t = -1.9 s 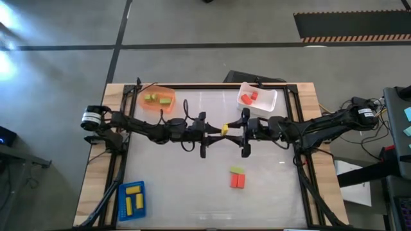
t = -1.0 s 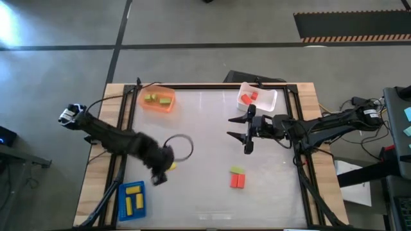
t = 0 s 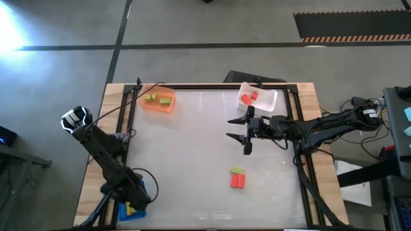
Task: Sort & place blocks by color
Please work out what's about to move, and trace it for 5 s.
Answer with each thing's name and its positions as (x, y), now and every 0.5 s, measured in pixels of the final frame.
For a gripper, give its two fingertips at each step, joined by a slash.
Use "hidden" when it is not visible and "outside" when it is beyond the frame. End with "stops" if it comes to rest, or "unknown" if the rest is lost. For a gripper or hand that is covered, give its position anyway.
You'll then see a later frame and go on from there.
robot's left gripper: (122, 204)/(129, 207) (143, 196)/(148, 202) (178, 158)/(178, 166) (205, 132)/(204, 141) (207, 115)/(207, 125) (199, 115)/(200, 124) (194, 111)/(195, 120) stops
robot's right gripper: (226, 133)/(227, 122) (226, 135)/(227, 124) (230, 144)/(231, 135) (240, 152)/(242, 145) (244, 164)/(246, 156) (233, 173)/(234, 165) (232, 170)/(233, 162) (232, 166)/(234, 161) (233, 170)/(239, 162) (234, 169)/(239, 162) (233, 161)/(235, 157)

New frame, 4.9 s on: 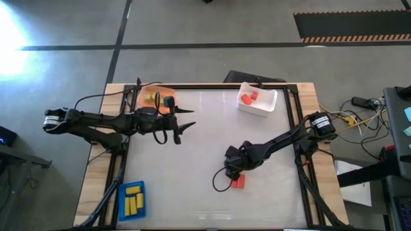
green block: hidden (215, 142) (215, 137) (215, 133) (216, 132) (216, 130) (216, 130) (200, 113) hidden hidden hidden
robot's left gripper: (194, 112)/(195, 121) (196, 118)/(196, 127) (200, 124)/(201, 132) (214, 133)/(213, 142) (217, 127)/(217, 139) (219, 127)/(219, 138) (219, 130)/(219, 135) (207, 117)/(209, 121) (163, 96)/(167, 98) (160, 97)/(163, 100) (160, 98)/(164, 102)
robot's right gripper: (233, 163)/(235, 159) (219, 148)/(220, 143) (213, 138)/(213, 133) (213, 135)/(213, 130) (214, 135)/(213, 129) (214, 132)/(214, 127) (214, 132)/(214, 125) (217, 126)/(221, 112) (220, 125)/(223, 113) stops

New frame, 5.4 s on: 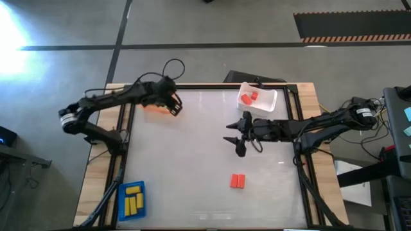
red block: (241, 181) (241, 181) hidden hidden hidden hidden hidden hidden (253, 97) (255, 100) (256, 101)
robot's left gripper: (170, 98)/(174, 102) (184, 105)/(188, 111) (191, 115)/(194, 121) (190, 116)/(193, 122) (190, 116)/(193, 122) (191, 115)/(194, 121) (193, 113)/(196, 120) (193, 113)/(196, 120) (193, 113)/(196, 119) (193, 113)/(196, 119) (194, 117)/(197, 123)
robot's right gripper: (223, 137)/(226, 127) (239, 157)/(238, 148) (249, 174)/(243, 165) (246, 181)/(238, 175) (245, 181)/(239, 177) (246, 179)/(241, 176) (246, 142)/(244, 138) (256, 102)/(257, 98) (256, 100)/(257, 97) (255, 101)/(258, 93) (243, 103)/(246, 97)

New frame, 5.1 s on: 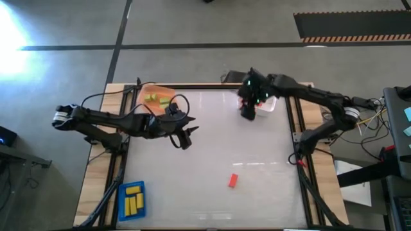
red block: (233, 180) (233, 180) (233, 180) (233, 180) (233, 180) (233, 180) (232, 179) (231, 178) (232, 176) hidden (245, 97)
robot's right gripper: (240, 108)/(242, 102) (231, 147)/(230, 142) (236, 169)/(235, 166) (237, 175)/(235, 170) (238, 184)/(233, 175) (234, 186)/(228, 179) (234, 185)/(227, 178) (232, 183)/(229, 179) (231, 178)/(229, 174) (226, 133)/(226, 128) (243, 99)/(245, 95)

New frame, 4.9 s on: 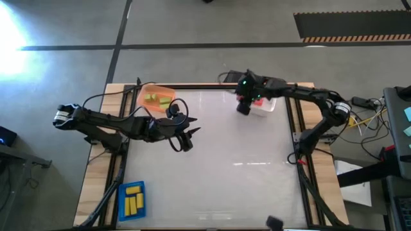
red block: (243, 98) (253, 96) stops
robot's left gripper: (197, 120)/(200, 127) (197, 120)/(200, 127) (197, 120)/(200, 127) (191, 129)/(192, 136) (173, 134)/(173, 142) (161, 132)/(161, 139) (161, 134)/(161, 141) (162, 134)/(162, 141) (164, 135)/(164, 142) stops
robot's right gripper: (238, 101)/(240, 98) (252, 96)/(254, 93) (251, 98)/(255, 92) (246, 94)/(249, 89) (246, 122)/(246, 119) (257, 127)/(257, 125) (261, 133)/(261, 132) (259, 136)/(258, 135) stops

